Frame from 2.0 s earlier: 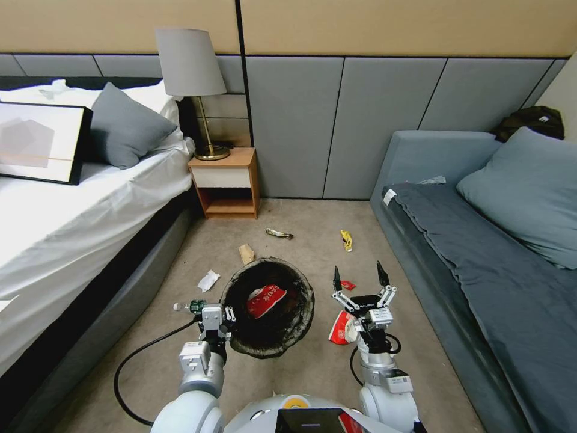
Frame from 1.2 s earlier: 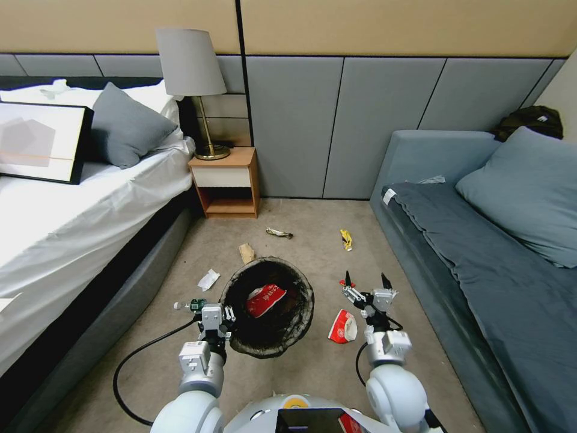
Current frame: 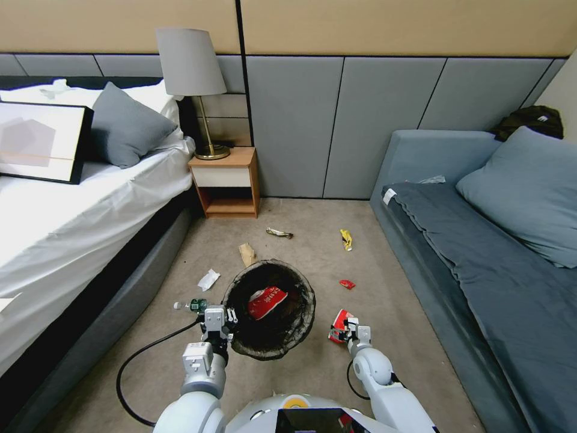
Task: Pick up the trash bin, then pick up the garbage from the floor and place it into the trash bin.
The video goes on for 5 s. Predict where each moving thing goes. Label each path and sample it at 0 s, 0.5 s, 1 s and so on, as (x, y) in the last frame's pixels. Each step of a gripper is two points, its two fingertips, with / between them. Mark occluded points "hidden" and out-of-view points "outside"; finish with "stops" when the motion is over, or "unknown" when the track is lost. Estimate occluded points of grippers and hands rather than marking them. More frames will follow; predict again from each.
crushed red and white paper cup: (343, 327) (343, 327) (342, 328) (343, 331) (345, 317) (346, 264) (320, 249) (287, 275) (275, 289) (272, 298) (273, 305)
robot's right gripper: (355, 328)/(332, 326) (358, 326)/(336, 324) (349, 324)/(338, 323) (345, 323)/(345, 323) (348, 315)/(348, 315) (355, 245)/(355, 245) (332, 227)/(332, 227) (288, 263)/(288, 264) (281, 274)/(281, 274) (279, 277)/(273, 281) (285, 276)/(264, 292)

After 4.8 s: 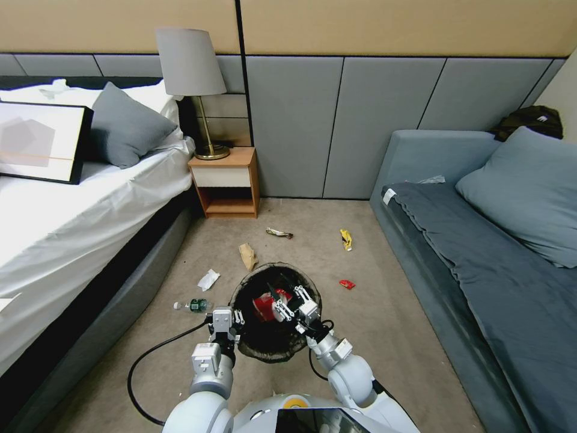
small red wrapper: (347, 284) (347, 284) hidden (347, 284) (347, 284) (347, 284) (350, 294) (353, 304) (355, 314) stops
yellow snack wrapper: (346, 240) (346, 240) (346, 240) (346, 240) (346, 240) (346, 240) (348, 246) (350, 252) (352, 258) stops
robot's right gripper: (282, 276)/(267, 287) (289, 275)/(262, 296) (307, 251)/(271, 273) (379, 245)/(338, 250) (394, 261)/(354, 262) (396, 262)/(356, 262) (396, 261)/(357, 261) (394, 261)/(355, 262) (391, 256)/(351, 259) (389, 256)/(352, 258) (373, 283)/(345, 282)

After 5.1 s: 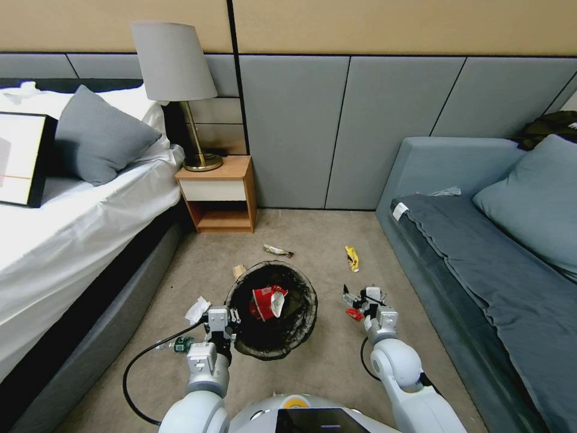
robot's right gripper: (372, 289)/(344, 288) (365, 305)/(341, 306) (365, 309)/(343, 314) (364, 306)/(343, 313) (365, 310)/(345, 317) (366, 313)/(347, 320) (361, 313)/(348, 318) (358, 317)/(352, 319) (358, 322)/(358, 323) (359, 321)/(359, 321) (350, 300)/(350, 300)

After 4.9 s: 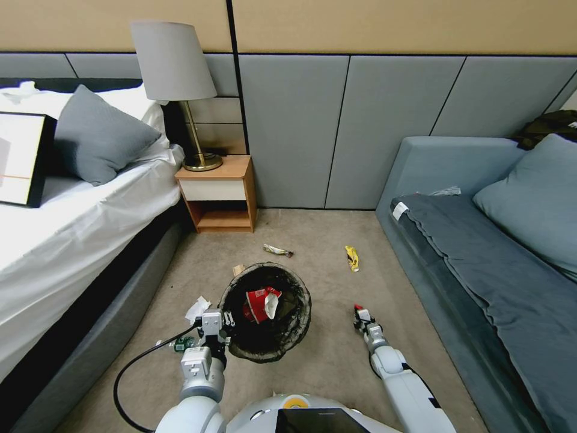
black-lined trash bin: (265, 312) (266, 314) (270, 318) (272, 318) (274, 317) (275, 317) (276, 317) (276, 317) (274, 316) stops
small red wrapper: (360, 309) (347, 283) (312, 253) (286, 279) (273, 295) (278, 296) stops
robot's left gripper: (228, 300)/(228, 300) (230, 301)/(230, 301) (235, 304)/(235, 304) (236, 304)/(237, 304) (239, 303)/(239, 303) (239, 302)/(240, 302) (240, 302)/(240, 302) (239, 303)/(239, 303) stops
robot's right gripper: (353, 305)/(353, 305) (340, 280)/(340, 280) (305, 257)/(305, 257) (267, 292)/(267, 292) (267, 305)/(267, 305) (274, 306)/(271, 310) (282, 303)/(266, 323) (299, 281)/(272, 307) (356, 244)/(317, 258) (394, 270)/(356, 274) (398, 284)/(362, 286)

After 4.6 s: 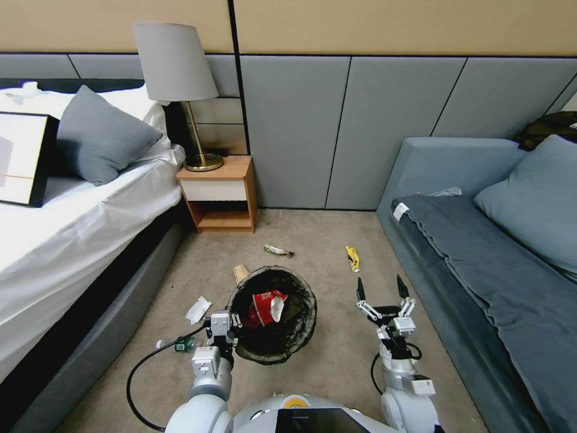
yellow snack wrapper: (352, 258) (355, 265) (358, 272) (362, 282) (371, 306) (378, 327) stops
robot's right gripper: (396, 276)/(358, 279) (398, 284)/(361, 285) (400, 283)/(364, 283) (401, 279)/(364, 280) (400, 279)/(364, 280) (401, 274)/(364, 276) (402, 270)/(365, 271) (396, 291)/(366, 290) (386, 309)/(360, 310) (387, 321)/(363, 321) (391, 322)/(368, 322)

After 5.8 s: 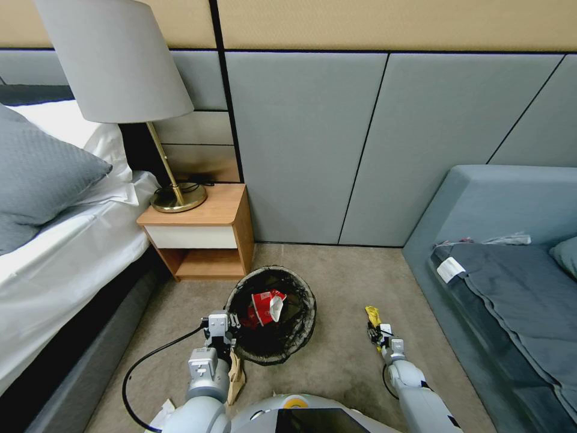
yellow snack wrapper: (376, 327) (376, 328) (370, 313) (341, 266) (311, 270) (281, 290) (273, 303) (278, 313) (282, 321) stops
robot's right gripper: (380, 328)/(370, 328) (378, 327)/(378, 327) (372, 310)/(372, 310) (340, 254)/(340, 254) (292, 268)/(292, 268) (269, 291)/(269, 291) (270, 296)/(270, 296) (275, 293)/(266, 302) (285, 291)/(263, 314) (290, 283)/(264, 308) (349, 246)/(309, 266)

